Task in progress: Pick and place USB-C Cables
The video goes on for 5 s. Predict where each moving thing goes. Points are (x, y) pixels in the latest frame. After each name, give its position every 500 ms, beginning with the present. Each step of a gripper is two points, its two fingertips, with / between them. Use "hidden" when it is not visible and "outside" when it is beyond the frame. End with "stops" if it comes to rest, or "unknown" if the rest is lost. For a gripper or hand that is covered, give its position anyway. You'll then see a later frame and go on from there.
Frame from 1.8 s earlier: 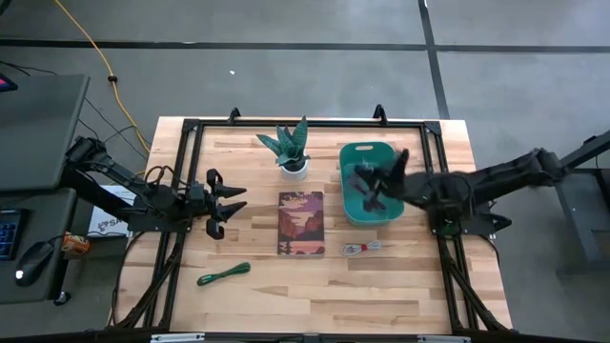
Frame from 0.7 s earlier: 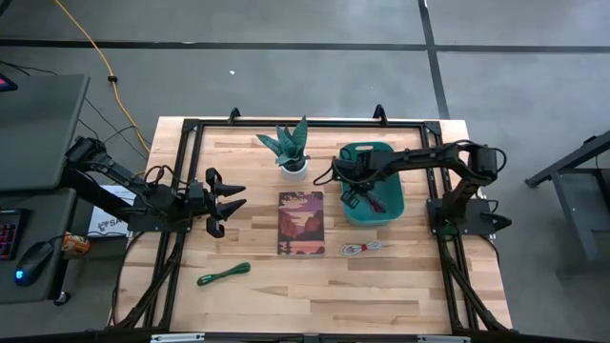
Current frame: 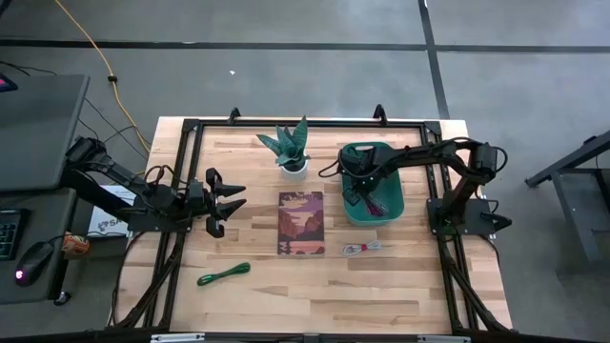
robot's left gripper: (245, 190)/(246, 200) (245, 190)/(246, 200) (245, 190)/(246, 200) (245, 189)/(246, 200) (245, 189)/(246, 200) (245, 189)/(246, 200) (246, 191)/(246, 202) (255, 206)/(255, 216) (229, 263)/(231, 272) (223, 269)/(226, 279) (224, 269)/(227, 278)
robot's right gripper: (361, 191)/(361, 191) (359, 190)/(361, 188) (357, 193)/(366, 185) (359, 181)/(368, 172) (359, 185)/(366, 175) (354, 202)/(353, 187) stops

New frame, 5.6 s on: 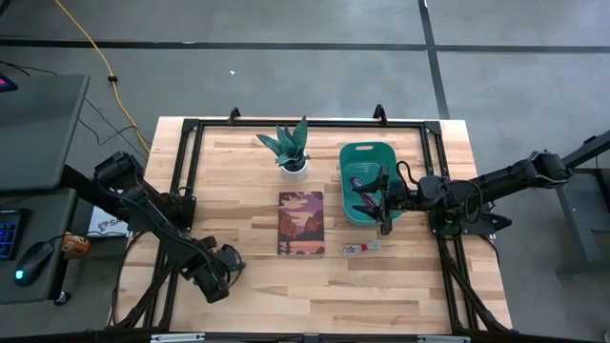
green cable bundle: (224, 273) (288, 240) (292, 210) (291, 210) (291, 210) (291, 210) (291, 210) (292, 210) (295, 209) (295, 209) (310, 207)
robot's left gripper: (223, 273)/(223, 273) (284, 241)/(284, 241) (296, 211)/(296, 211) (294, 212)/(294, 212) (294, 211)/(294, 212) (294, 211)/(294, 211) (294, 211)/(294, 211) (296, 210)/(296, 210) (298, 209)/(298, 209) (299, 210)/(299, 210) (298, 209)/(298, 216)
robot's right gripper: (352, 206)/(352, 191) (352, 206)/(352, 191) (352, 207)/(352, 191) (352, 206)/(352, 191) (352, 206)/(352, 191) (352, 206)/(352, 191) (347, 202)/(349, 189) (318, 210)/(318, 195) (294, 214)/(294, 198) (291, 210)/(292, 198) (297, 205)/(297, 204)

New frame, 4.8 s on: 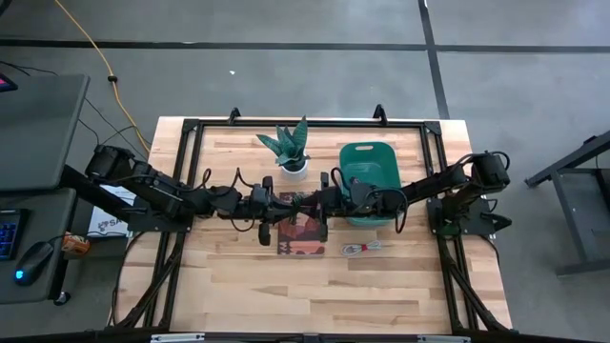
green cable bundle: (295, 209) (327, 205) (348, 200) (356, 192) (363, 189) (368, 191) (370, 191) (371, 189) stops
robot's left gripper: (299, 210)/(299, 211) (288, 202)/(288, 215) (264, 189)/(265, 202) stops
robot's right gripper: (291, 205)/(291, 204) (318, 204)/(318, 203) (353, 193)/(353, 193) (355, 189)/(355, 189) (360, 165)/(360, 165) (362, 180)/(362, 180) (362, 187)/(363, 187) (357, 188)/(361, 185) (361, 179)/(368, 171) (353, 201)/(355, 189) (352, 221)/(350, 207)

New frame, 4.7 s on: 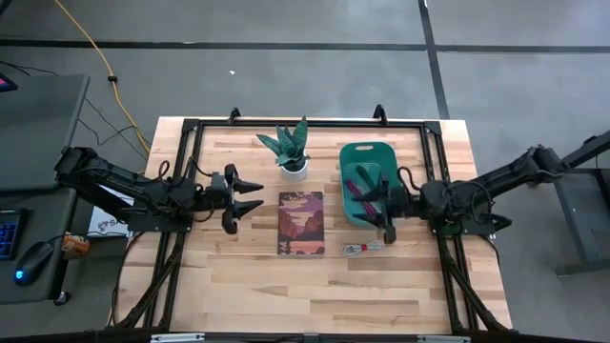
robot's right gripper: (353, 214)/(352, 200) (351, 221)/(350, 207) (357, 248)/(359, 236) (360, 260)/(365, 249) (365, 258)/(371, 247) (365, 256)/(373, 247) (363, 262)/(371, 254) (356, 262)/(363, 254) (355, 256)/(362, 247) stops

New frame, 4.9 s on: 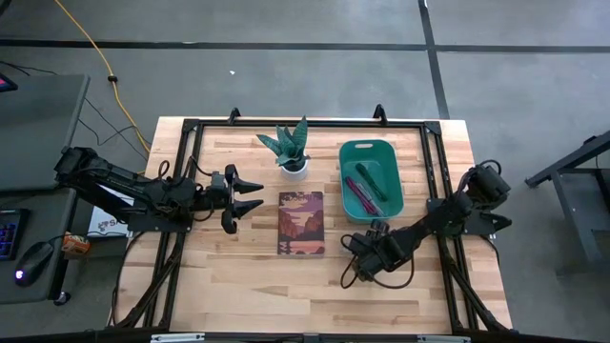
white cable with red tie: (360, 248) (360, 248) (360, 248) (361, 251) (359, 256) (339, 260) (306, 239) (301, 252) stops
robot's right gripper: (359, 255)/(363, 244) (361, 252)/(364, 246) (363, 249)/(363, 248) (360, 253)/(360, 253) (366, 256)/(366, 256) (335, 264)/(335, 264) (320, 220)/(320, 219) (342, 209)/(342, 209) (313, 246)/(313, 244) (305, 261)/(303, 247) (307, 254)/(305, 241)

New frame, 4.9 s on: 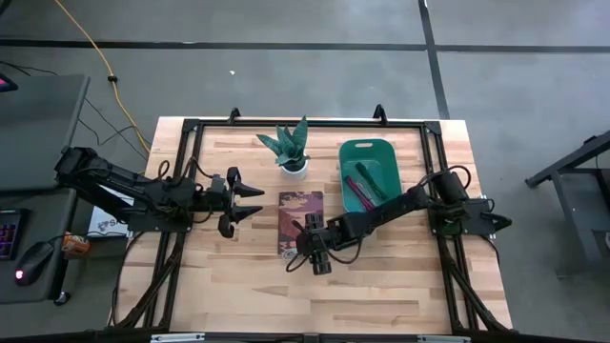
white cable with red tie: (301, 252) (303, 250) (305, 248) (314, 244) (326, 213) (331, 199) (330, 198) (330, 197) hidden hidden hidden
robot's right gripper: (306, 256)/(304, 242) (310, 253)/(308, 241) (313, 247)/(313, 245) (326, 249)/(326, 249) (326, 215)/(326, 215) (331, 202)/(331, 202) (330, 202)/(330, 202) (336, 174)/(336, 174) (363, 165)/(363, 165) (364, 180)/(364, 180) (362, 184)/(363, 184)

